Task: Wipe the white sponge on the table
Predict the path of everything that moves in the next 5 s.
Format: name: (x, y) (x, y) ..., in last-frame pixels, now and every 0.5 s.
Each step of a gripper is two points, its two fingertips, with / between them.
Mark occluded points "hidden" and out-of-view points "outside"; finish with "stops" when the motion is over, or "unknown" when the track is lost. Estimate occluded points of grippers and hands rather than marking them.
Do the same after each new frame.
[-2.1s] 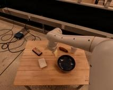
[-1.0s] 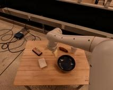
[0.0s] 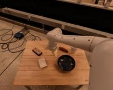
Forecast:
robot's right gripper: (55, 58)/(45, 52) (55, 58)/(45, 52) (52, 60)/(42, 54) (49, 63)/(39, 57) (47, 66)/(37, 60) (48, 67)/(37, 62) (48, 67)/(38, 62) (48, 68)/(38, 63) (46, 67)/(40, 64) (44, 65)/(43, 65) (43, 65)/(42, 64)

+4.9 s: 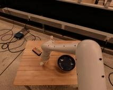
white sponge: (43, 61) (42, 61) (41, 60) (38, 60) (36, 63) (39, 65) (43, 64) (47, 61) (46, 60) (42, 61) (39, 62)
robot's right gripper: (43, 65)/(43, 64) (43, 64)/(42, 64) (41, 63)/(40, 62) (37, 63)/(37, 63) (35, 66)/(35, 66) (38, 69)/(37, 69) (45, 67)/(44, 66) (48, 64)/(48, 63) (45, 60)/(45, 60) (40, 60)/(40, 59) (37, 63)/(37, 62)

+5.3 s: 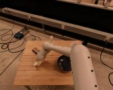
white sponge: (37, 63) (37, 65) (41, 65) (46, 62) (48, 59) (46, 57) (41, 58) (39, 62) (40, 64) (43, 63) (46, 62)
robot's right gripper: (36, 66)/(35, 65) (36, 69)/(35, 68) (40, 69)/(40, 68) (46, 65)/(45, 65) (48, 62)/(48, 61) (45, 60)/(45, 59) (40, 60)/(40, 59) (37, 65)/(37, 65) (38, 68)/(38, 68) (43, 66)/(42, 66) (46, 65)/(45, 64)

